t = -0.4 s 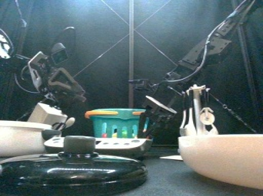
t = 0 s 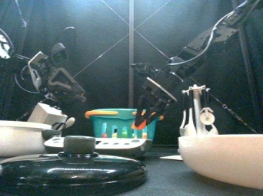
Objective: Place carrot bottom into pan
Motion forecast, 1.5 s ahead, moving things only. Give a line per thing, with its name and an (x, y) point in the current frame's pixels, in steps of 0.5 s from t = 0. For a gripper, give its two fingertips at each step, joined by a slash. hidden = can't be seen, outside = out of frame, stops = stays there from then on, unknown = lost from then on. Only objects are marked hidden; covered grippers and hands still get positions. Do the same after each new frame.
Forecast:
orange carrot piece: (139, 124) (162, 93) (210, 112) (222, 143)
left gripper: (85, 100)/(85, 92) (85, 98)/(85, 90) (86, 93)/(85, 85) (85, 92)/(84, 84)
right gripper: (138, 126)/(136, 122) (162, 90)/(163, 87) (216, 110)/(203, 103) (236, 120)/(209, 119)

